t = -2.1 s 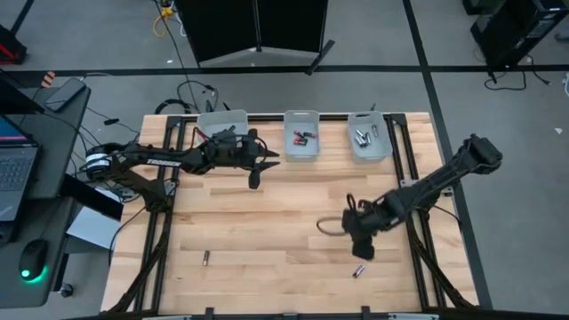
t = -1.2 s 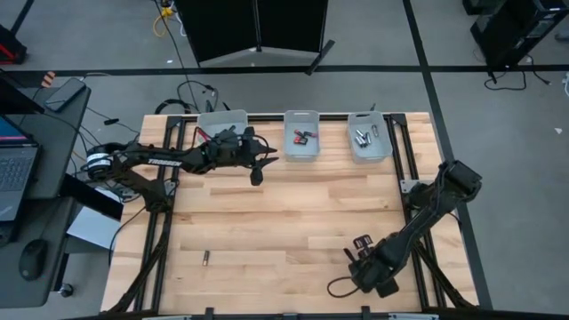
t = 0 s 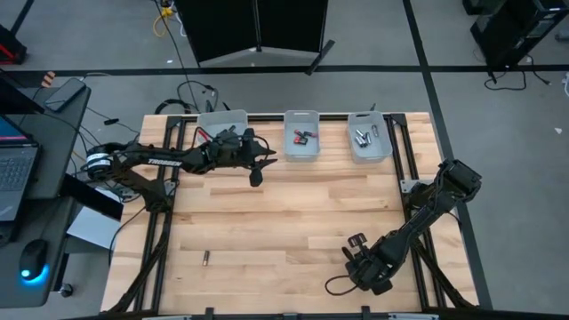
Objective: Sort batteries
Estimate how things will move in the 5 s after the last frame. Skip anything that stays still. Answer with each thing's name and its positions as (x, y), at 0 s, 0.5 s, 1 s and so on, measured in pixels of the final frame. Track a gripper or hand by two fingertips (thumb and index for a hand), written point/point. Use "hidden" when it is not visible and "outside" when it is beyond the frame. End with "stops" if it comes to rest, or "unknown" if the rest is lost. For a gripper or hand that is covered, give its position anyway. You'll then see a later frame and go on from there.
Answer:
robot's left gripper: (276, 153)/(277, 160) (277, 151)/(278, 158) (277, 150)/(279, 157) (277, 151)/(279, 158) (277, 150)/(279, 157) (278, 151)/(279, 156) (263, 179)/(263, 180) (235, 216)/(235, 216) (218, 248)/(219, 248) (216, 270)/(221, 270) (207, 270)/(212, 270)
robot's right gripper: (362, 268)/(360, 265) (347, 201)/(347, 198) (367, 131)/(369, 130) (364, 134)/(366, 133) (362, 136)/(367, 133) (359, 136)/(359, 136) (329, 145)/(329, 145) (315, 150)/(316, 149) (311, 156)/(311, 155) (307, 162)/(307, 162) (303, 162)/(303, 162)

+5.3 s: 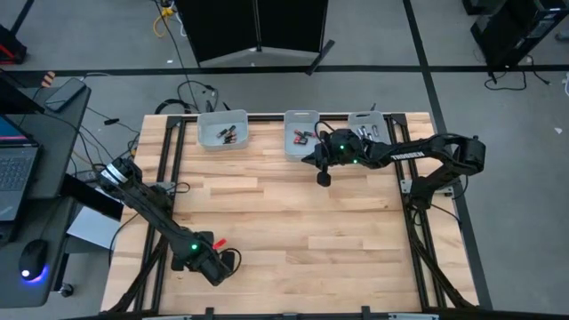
robot's left gripper: (205, 267)/(211, 267) (202, 261)/(213, 262) (205, 260)/(214, 261) (219, 246)/(221, 246) (228, 180)/(230, 181) (220, 140)/(222, 140) (223, 132)/(225, 133) (221, 133)/(224, 135) (221, 131)/(225, 133) (227, 120)/(232, 123) (251, 131)/(255, 135)

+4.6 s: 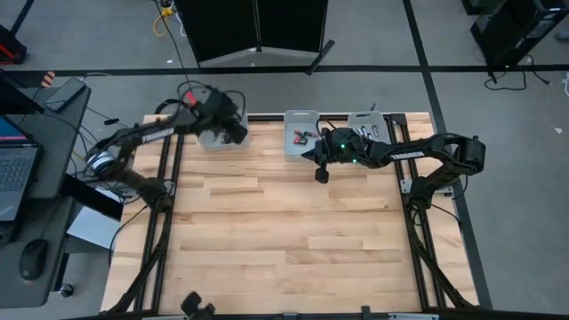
robot's left gripper: (233, 121)/(237, 124) (254, 135)/(257, 140) (252, 149)/(254, 155) (236, 154)/(238, 161) (230, 156)/(232, 163) (224, 154)/(226, 161) (215, 155)/(217, 161) (216, 156)/(218, 162) (217, 157)/(219, 163) (221, 164)/(223, 169) (221, 164)/(223, 169)
robot's right gripper: (301, 156)/(302, 156) (300, 156)/(301, 156) (302, 155)/(302, 155) (317, 152)/(317, 152) (333, 152)/(333, 152) (340, 152)/(340, 152) (345, 149)/(345, 149) (355, 153)/(356, 153) (362, 150)/(362, 150) stops

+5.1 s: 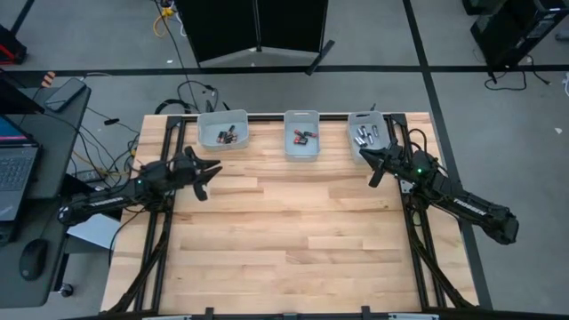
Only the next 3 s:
human hand: outside outside outside outside outside (3, 275)/(10, 259) (7, 264)/(21, 249)

